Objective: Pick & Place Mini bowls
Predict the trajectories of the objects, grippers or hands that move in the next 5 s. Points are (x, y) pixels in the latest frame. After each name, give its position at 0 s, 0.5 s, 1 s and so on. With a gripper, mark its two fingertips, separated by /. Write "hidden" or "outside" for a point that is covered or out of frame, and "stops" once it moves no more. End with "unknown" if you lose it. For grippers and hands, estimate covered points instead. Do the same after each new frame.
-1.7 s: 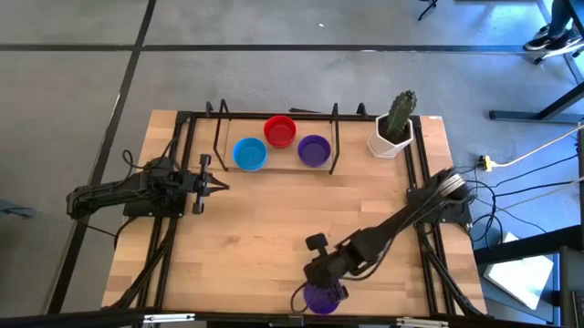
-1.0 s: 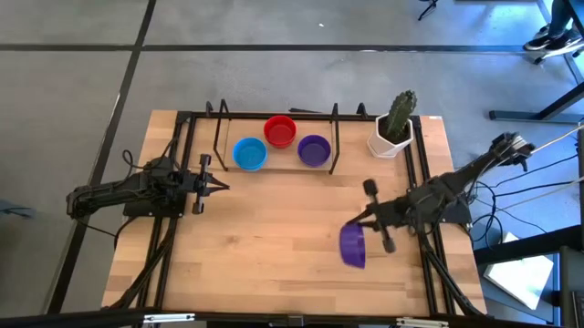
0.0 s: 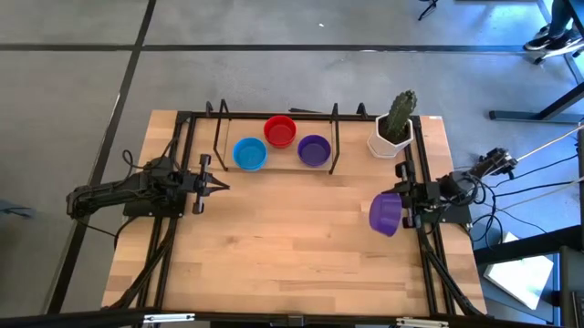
purple mini bowl: (385, 213) (383, 212) (380, 210) (378, 209) (373, 205) (350, 189) (327, 173) (309, 158) (311, 149) stops
robot's right gripper: (380, 196)/(380, 195) (378, 195)/(378, 194) (377, 194)/(377, 193) (376, 192)/(376, 191) (375, 192)/(375, 191) (376, 193)/(376, 193) (348, 171)/(348, 171) (313, 131)/(313, 131) (310, 125)/(310, 125) (318, 129)/(318, 129) (317, 133)/(318, 131)

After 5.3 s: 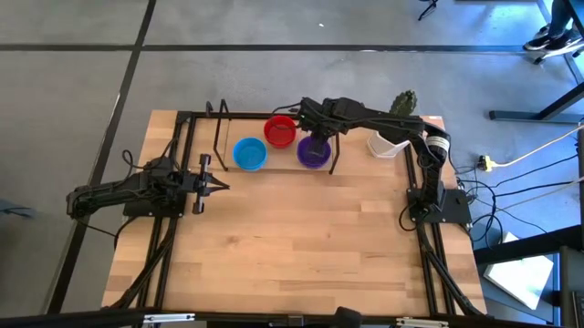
robot's right gripper: (317, 130)/(319, 126) (301, 120)/(303, 115) (332, 139)/(332, 139) (363, 183)/(363, 182) (364, 181)/(364, 181) (365, 180)/(365, 180) (373, 181)/(373, 180) (371, 184)/(371, 184) (370, 185)/(370, 185) (368, 188)/(368, 187) (367, 189)/(367, 189)

